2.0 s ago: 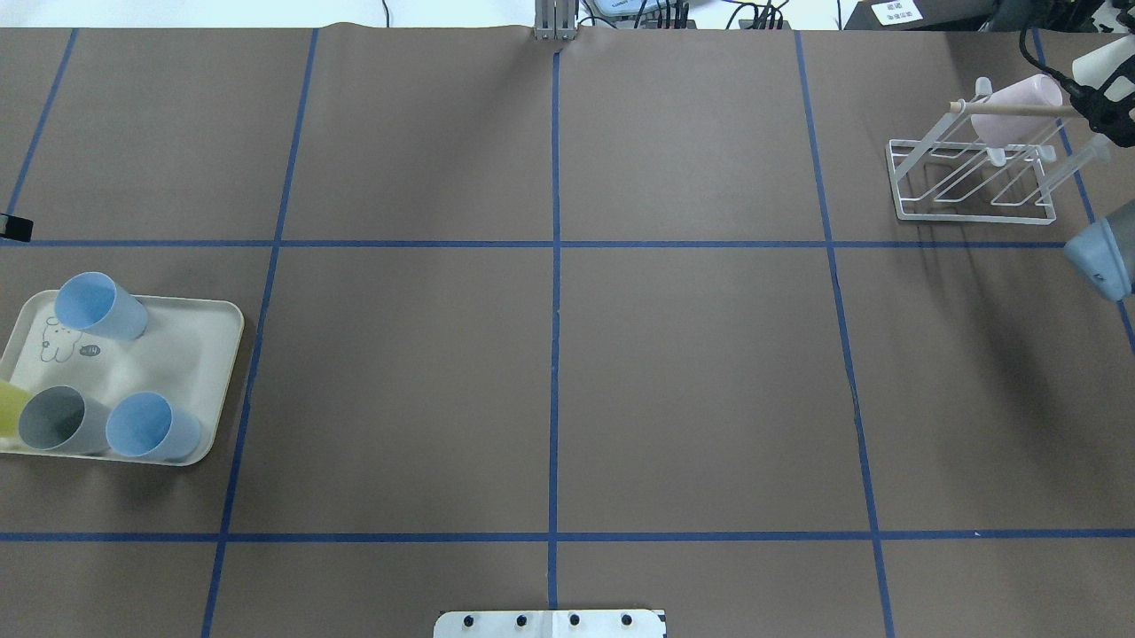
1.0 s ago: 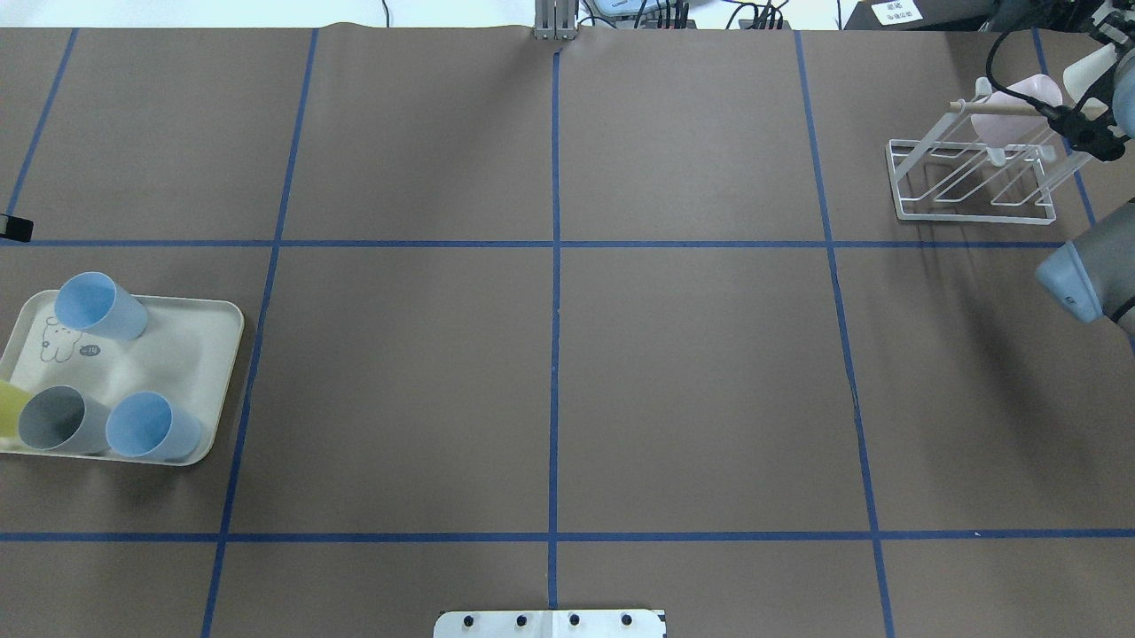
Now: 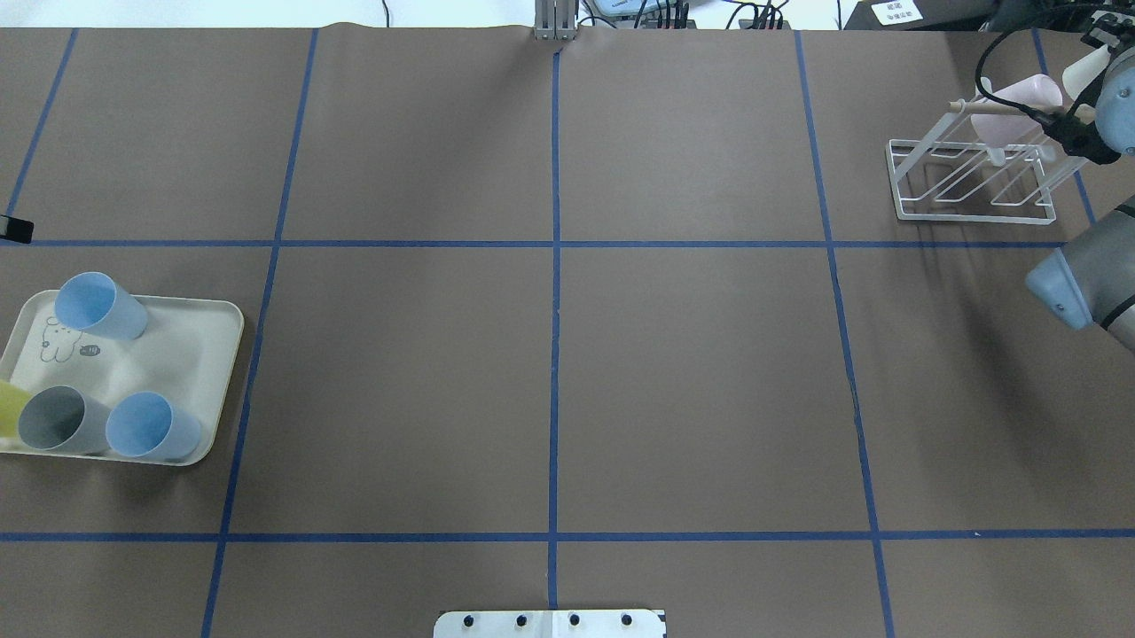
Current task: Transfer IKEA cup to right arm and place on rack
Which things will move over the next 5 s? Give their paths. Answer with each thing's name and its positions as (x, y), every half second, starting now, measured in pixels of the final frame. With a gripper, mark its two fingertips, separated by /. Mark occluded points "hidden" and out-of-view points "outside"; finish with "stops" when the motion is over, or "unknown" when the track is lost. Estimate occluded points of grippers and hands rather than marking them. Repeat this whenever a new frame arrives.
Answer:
white cup: (1092, 74) (1087, 79) (1083, 83) (1082, 85) (1082, 85) (1080, 83) (1094, 78) (1104, 75) (1101, 69) (1093, 55) (1071, 33)
robot's right gripper: outside/(1124, 26) outside/(1118, 30) outside/(1113, 33) outside/(1114, 35) outside/(1114, 34) outside/(1113, 32) outside/(1128, 24) outside outside outside/(1127, 1) outside

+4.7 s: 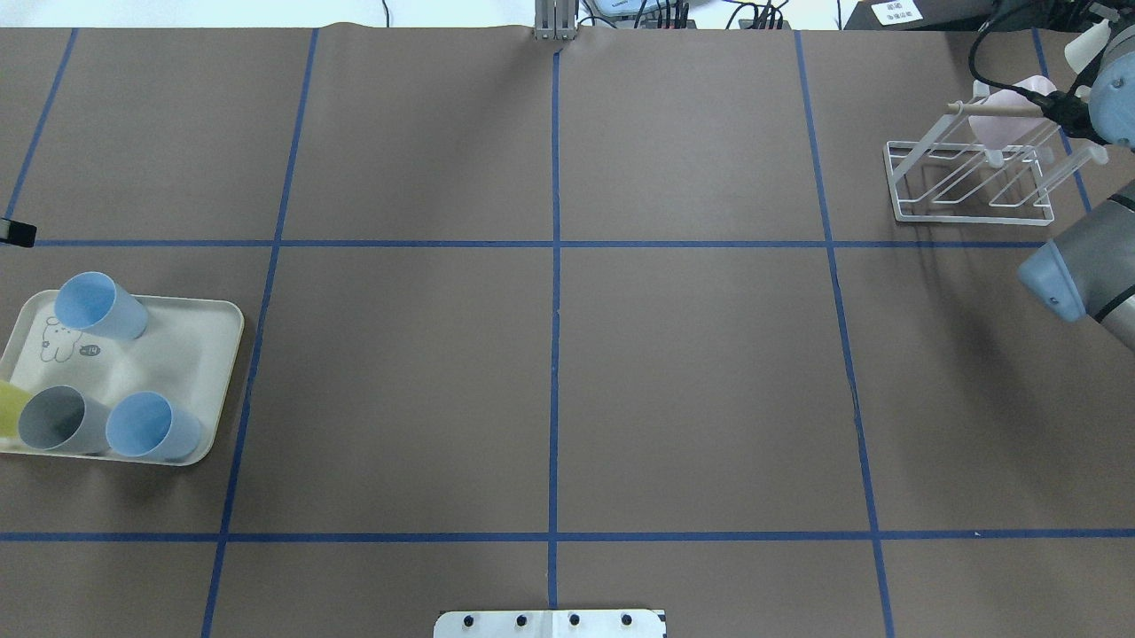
white cup: (1092, 46) (1053, 26) (1021, 36) (1018, 58) (1011, 69) (1001, 72) (983, 84) (959, 101) stops
robot's left gripper: outside/(30, 237) outside/(29, 237) outside/(29, 237) outside/(29, 237) outside/(29, 238) outside/(29, 237) outside/(29, 237) outside/(29, 237) outside/(25, 241) outside outside
robot's right gripper: outside outside (1084, 32)/outside (1090, 55)/(1054, 21) (1083, 59)/(1047, 25) (1070, 60)/(1034, 27) (1060, 68)/(1022, 34) (1065, 74)/(1014, 27) (1045, 69)/(1007, 9) (980, 85)/(983, 1) (838, 142)/(889, 74)

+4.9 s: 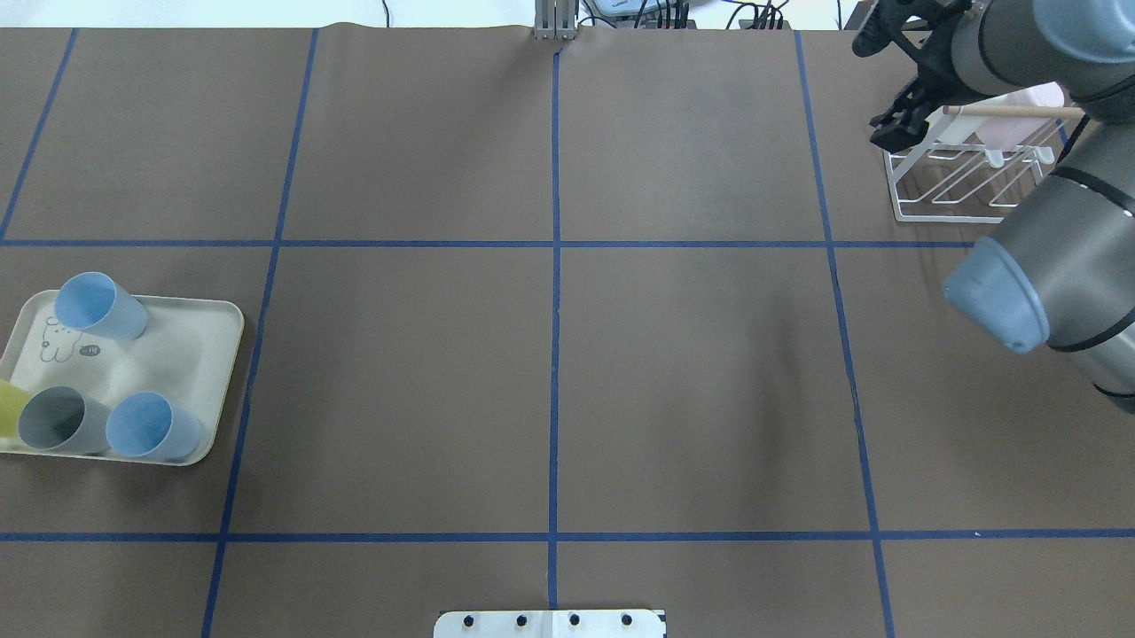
light blue cup: (101, 307) (101, 307) (101, 307) (101, 307) (107, 305) (114, 266) (165, 197) (310, 152) (402, 170) (454, 192) (480, 224)
robot's left gripper: outside outside outside/(63, 279) (44, 278)/(86, 287) (65, 287)/(86, 292) (71, 267)/(72, 267) (114, 198)/(115, 198) (265, 151)/(266, 150) (364, 183)/(365, 181) (409, 196)/(410, 195) (434, 228)/(435, 226)
robot's right gripper: (878, 124)/(921, 49) (726, 206)/(787, 157) (663, 234)/(728, 188) (659, 236)/(724, 190) (660, 236)/(724, 189) (650, 215)/(715, 166) (581, 209)/(637, 163) (558, 233)/(610, 183) (531, 260)/(574, 196) (507, 297)/(546, 225) (493, 315)/(532, 236)

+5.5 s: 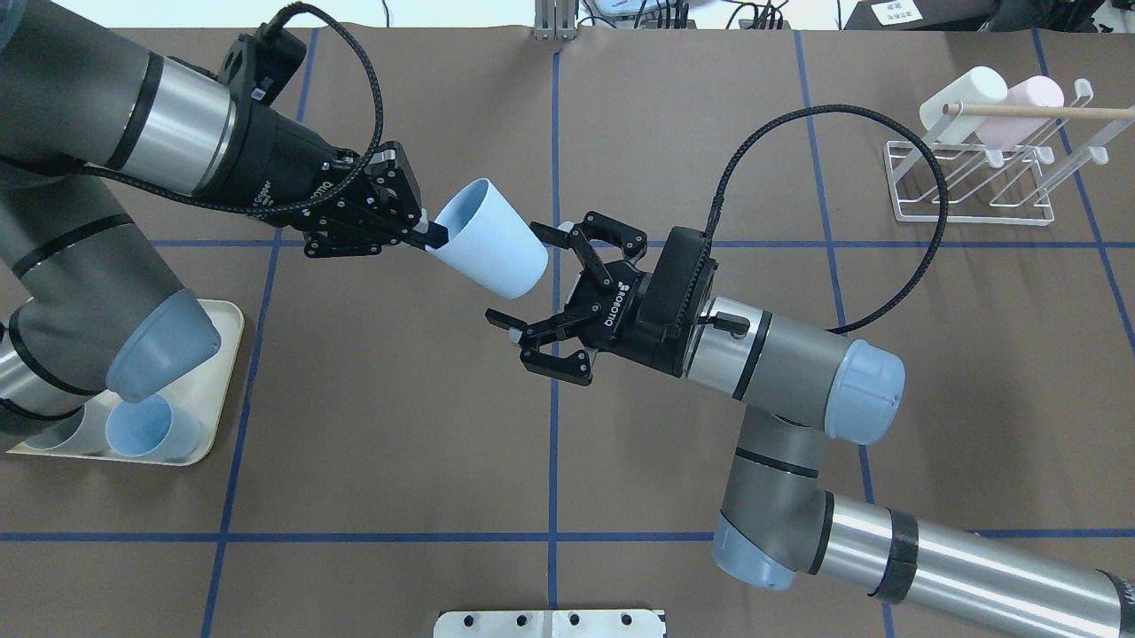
light blue cup: (488, 239) (488, 241) (488, 243) (490, 238) (519, 205) (598, 151) (744, 102) (907, 65) (1069, 28) (1120, 23) (1116, 36)
robot's left gripper: (442, 241)/(444, 240) (444, 244)/(445, 243) (444, 244)/(446, 243) (439, 244)/(453, 233) (353, 202)/(410, 151) (207, 179)/(260, 149) (47, 164)/(104, 161) outside outside stops
robot's right gripper: (489, 313)/(528, 234) (486, 308)/(522, 234) (485, 296)/(514, 239) (486, 293)/(515, 235) (506, 263)/(536, 210) (591, 204)/(627, 156) (782, 133)/(822, 80) (1032, 50)/outside outside outside outside

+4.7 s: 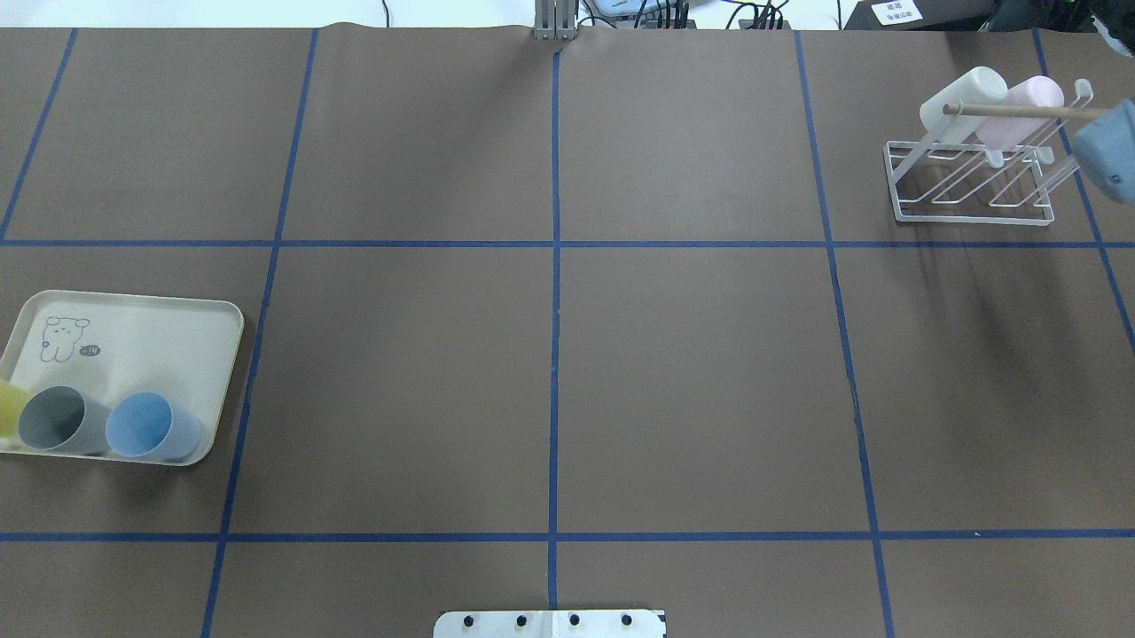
light blue cup: (1119, 28) (1113, 43) (1107, 58) (1099, 67) (1091, 75) (1086, 82) (1080, 89) (1073, 96) (1069, 100) (1069, 105) (1068, 110)
robot's right gripper: outside outside outside/(1133, 15) outside outside/(1123, 19) outside/(1119, 26) outside/(1118, 26) outside/(1110, 32) stops

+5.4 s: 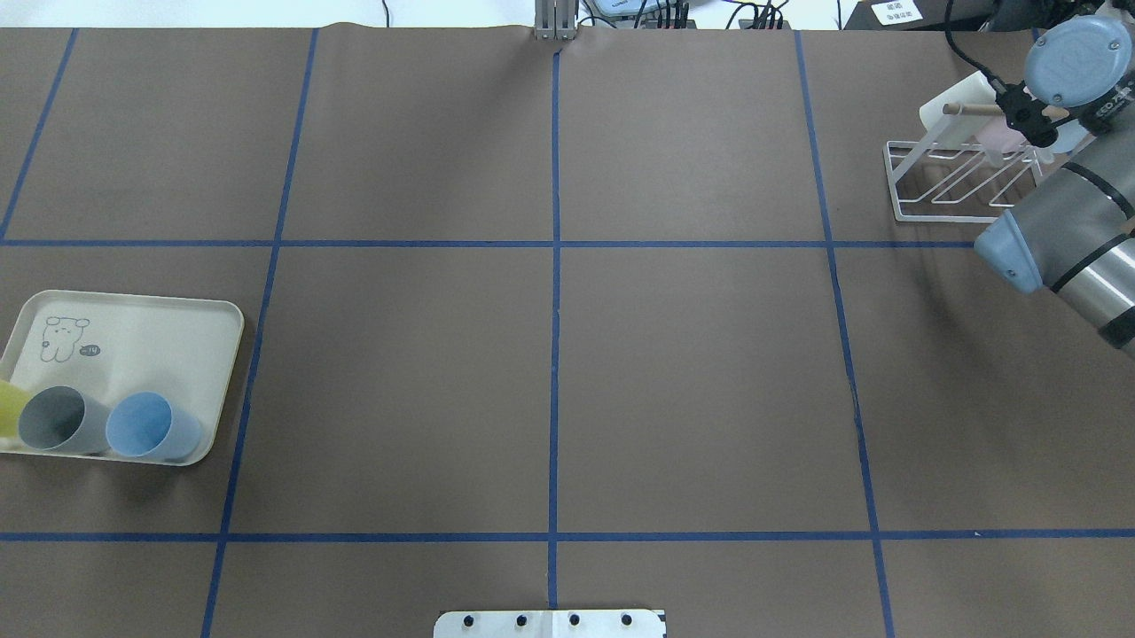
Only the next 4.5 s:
yellow cup: (4, 408) (4, 408) (4, 408) (4, 408) (4, 408) (4, 408) (4, 408) (4, 401) (4, 383) (2, 351)
robot's right gripper: outside/(1103, 31) (1119, 77)/(1079, 20) (1047, 152)/(1054, 78) (920, 229)/(965, 175) (821, 262)/(870, 219) (812, 267)/(860, 224) (813, 269)/(861, 226) (812, 269)/(860, 226) (803, 260)/(849, 215) (782, 246)/(826, 197)

